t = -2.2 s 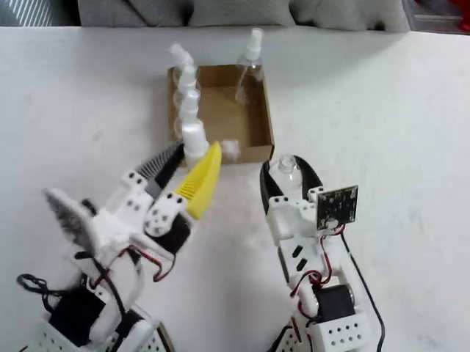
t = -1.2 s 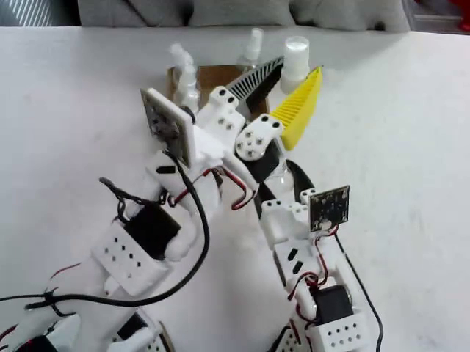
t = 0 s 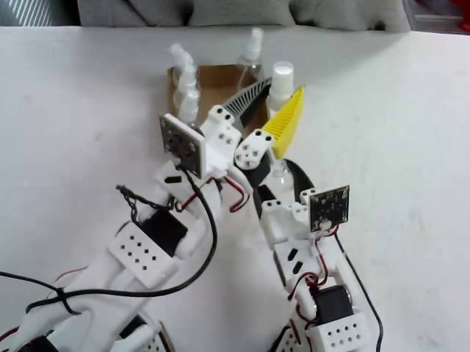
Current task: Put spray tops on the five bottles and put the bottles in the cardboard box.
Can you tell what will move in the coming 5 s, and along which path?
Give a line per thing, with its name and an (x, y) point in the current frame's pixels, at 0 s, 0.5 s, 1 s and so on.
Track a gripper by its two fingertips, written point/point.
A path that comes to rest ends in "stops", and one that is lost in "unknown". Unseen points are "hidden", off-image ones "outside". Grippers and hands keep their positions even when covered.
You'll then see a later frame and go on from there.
white spray top: (281, 91) (294, 111) (282, 92) (282, 88) (283, 87) (284, 84) (283, 98) (280, 117) (280, 131) (279, 145) (279, 159)
left gripper: (272, 77)/(303, 86) (287, 97)/(316, 109) (273, 78)/(305, 89) (272, 74)/(306, 83) (273, 74)/(307, 82) (275, 72)/(308, 79) (275, 87)/(304, 95) (272, 106)/(300, 112) (259, 116)/(288, 124) (244, 124)/(274, 133) (228, 132)/(259, 143)

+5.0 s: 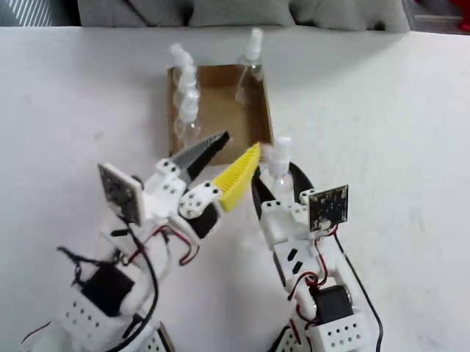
white spray top: (279, 159) (283, 133) (286, 107) (289, 81) (263, 75) (251, 76) (253, 77) (255, 80) (258, 80) (258, 79) (252, 80)
clear plastic bottle: (279, 186) (280, 162) (282, 138) (283, 114) (260, 106) (250, 105) (251, 106) (253, 108) stops
left gripper: (228, 132)/(259, 143) (208, 160)/(232, 166) (188, 188)/(205, 190) (168, 216)/(178, 213) (157, 218)/(165, 215) (153, 219)/(159, 217) stops
right gripper: (258, 166)/(289, 161) (260, 138)/(293, 135) (262, 111)/(297, 109) (264, 84)/(301, 82) (242, 81)/(274, 77) (234, 82)/(262, 77) (236, 83)/(263, 78) (237, 85)/(264, 80) (238, 87)/(270, 82) (236, 90)/(273, 84) (232, 93)/(268, 87)

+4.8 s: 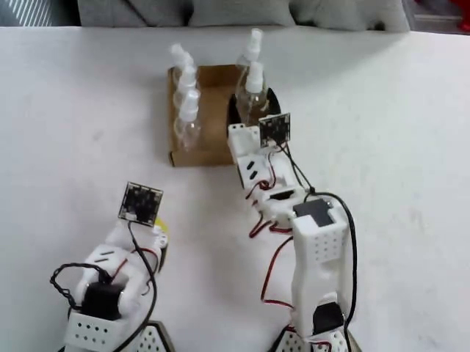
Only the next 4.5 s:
right gripper: (234, 94)/(269, 88) (229, 92)/(267, 85) (235, 91)/(275, 84) (244, 91)/(285, 83) (266, 95)/(304, 88) (303, 105)/(316, 104) (309, 141)/(317, 141) (308, 183)/(316, 184) (307, 221)/(314, 223) (307, 241)/(314, 242)

